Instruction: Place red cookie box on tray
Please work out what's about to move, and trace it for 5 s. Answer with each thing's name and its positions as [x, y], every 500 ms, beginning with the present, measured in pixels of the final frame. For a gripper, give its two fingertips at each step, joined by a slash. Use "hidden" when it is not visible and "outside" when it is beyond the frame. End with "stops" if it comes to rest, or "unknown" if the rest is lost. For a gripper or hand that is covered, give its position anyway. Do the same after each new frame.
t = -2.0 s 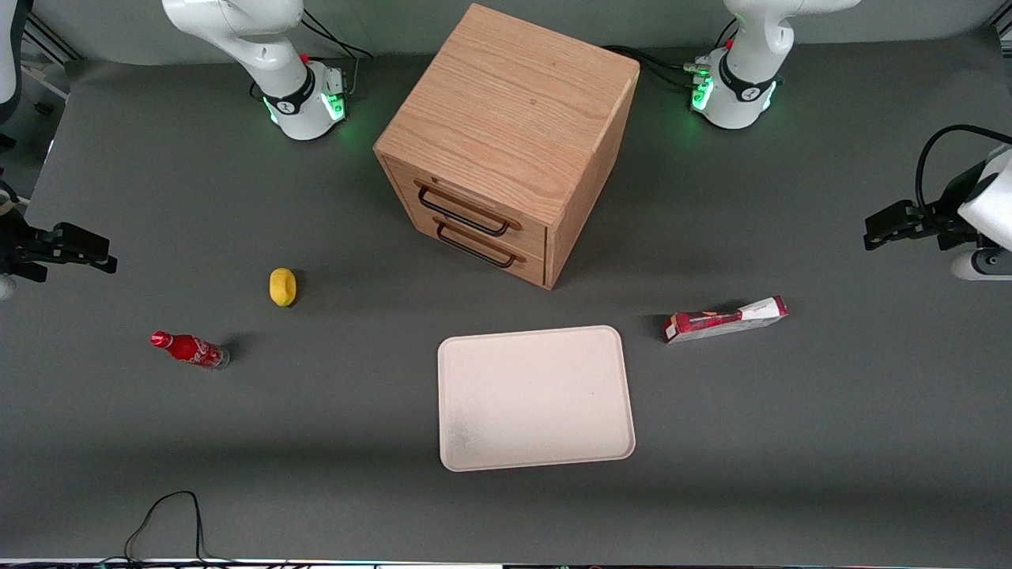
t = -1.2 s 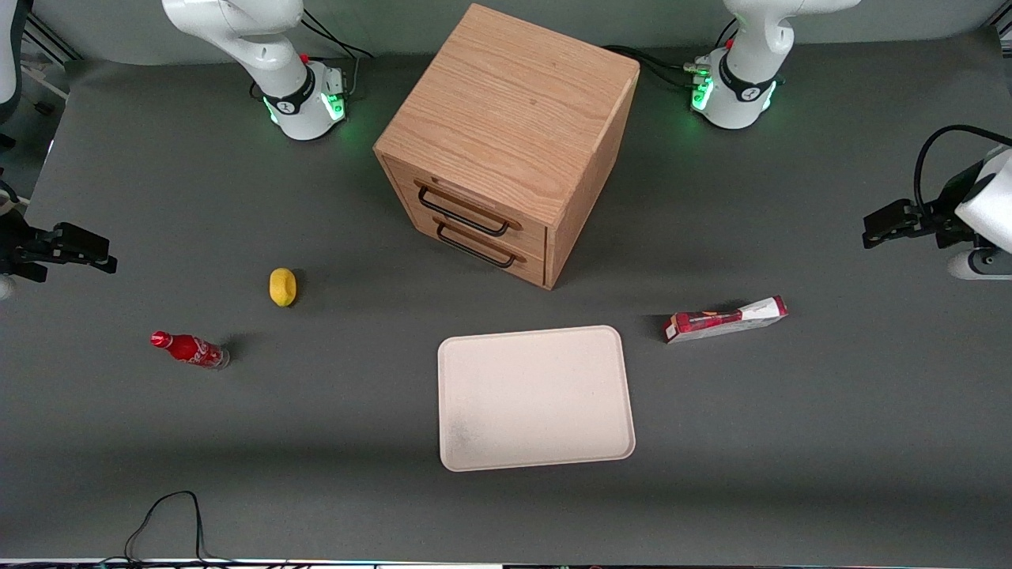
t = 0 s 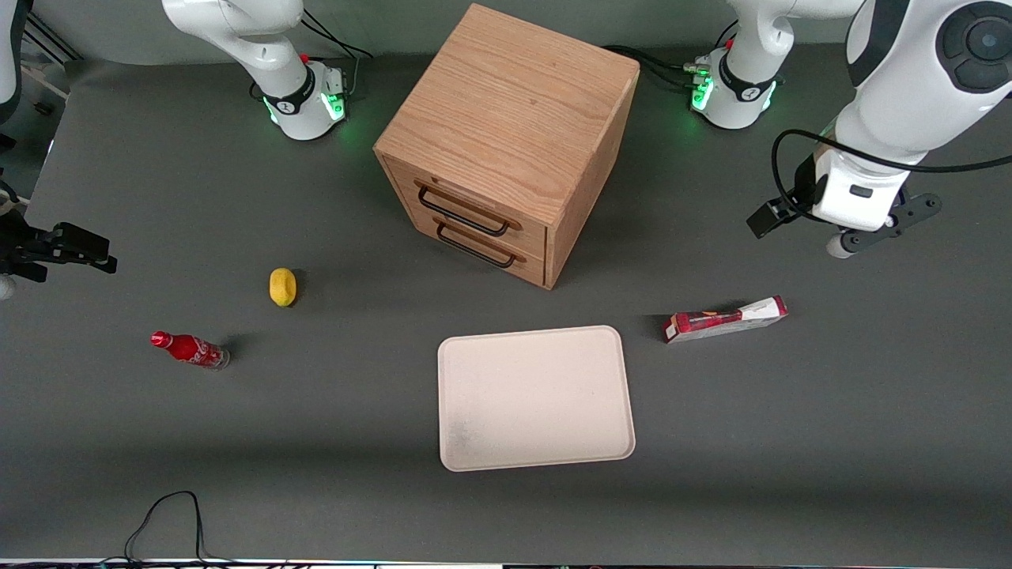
red cookie box: [726, 319] [726, 319] [726, 319] [726, 319] [726, 319] [726, 319] [726, 319] [726, 319] [727, 318] [742, 315] [776, 296]
gripper: [758, 232]/[809, 208] [763, 260]/[783, 214] [783, 274]/[772, 223] [764, 283]/[747, 238] [745, 303]/[729, 261] [733, 316]/[720, 276] [732, 326]/[719, 286] [729, 324]/[722, 302] [726, 315]/[726, 314] [745, 317]/[744, 316] [785, 287]/[785, 285]

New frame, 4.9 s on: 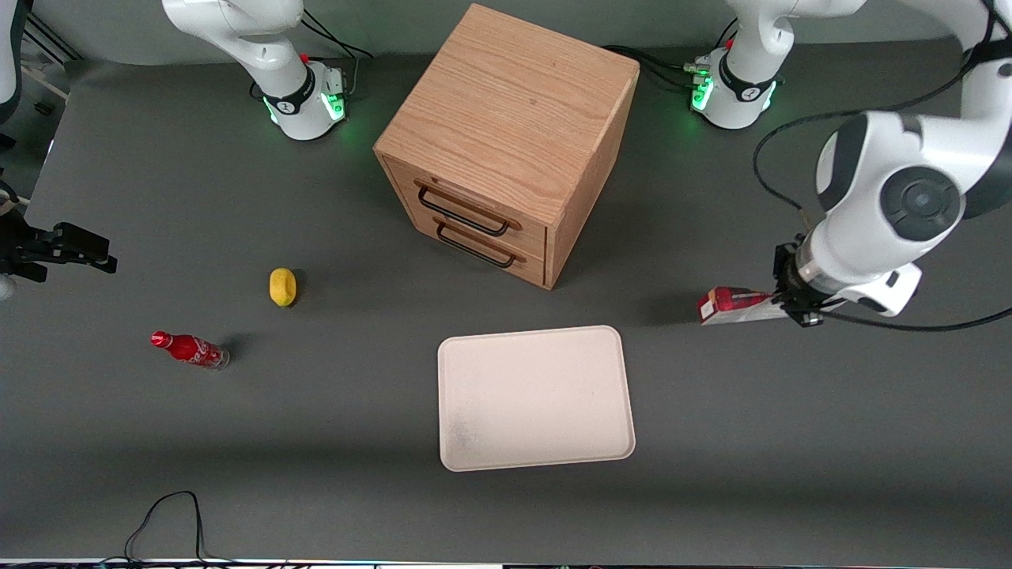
red cookie box: [769, 303] [802, 269] [790, 285] [737, 304] [678, 331] [639, 350] [622, 363] [612, 377] [609, 384] stops
gripper: [778, 299]/[777, 298] [807, 265]/[807, 263] [796, 282]/[795, 280] [740, 305]/[741, 303] [666, 338]/[667, 337] [632, 347]/[634, 347] [619, 365]/[621, 365] [607, 381]/[609, 381] [608, 383]/[610, 383] [605, 389]/[610, 388] [594, 382]/[634, 378]

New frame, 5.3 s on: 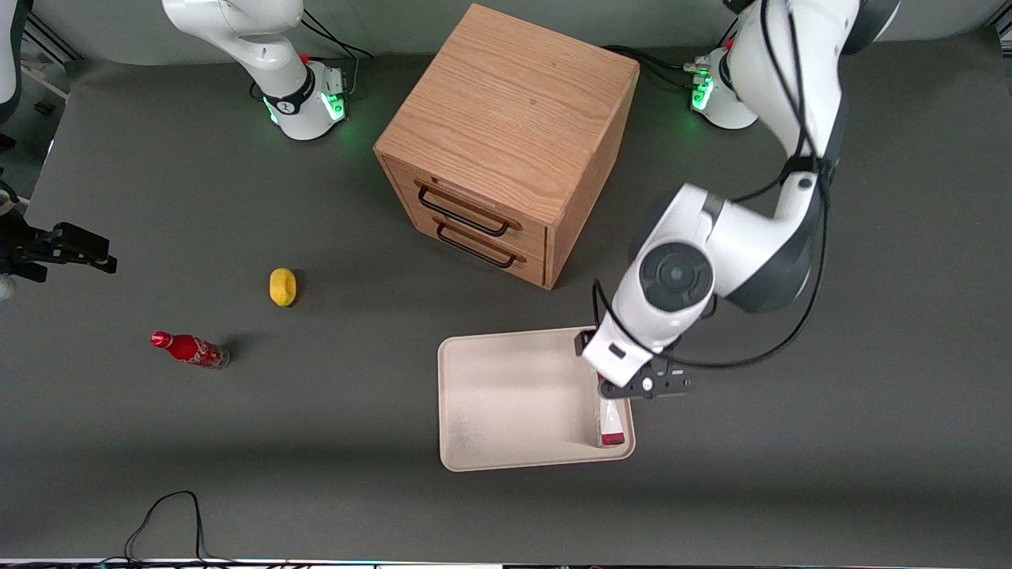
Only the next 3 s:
gripper: [594, 351]/[647, 346] [616, 293]/[677, 287] [743, 280]/[809, 273] [856, 262]/[923, 259] [856, 261]/[922, 258] [866, 245]/[932, 241] [867, 242]/[933, 238]

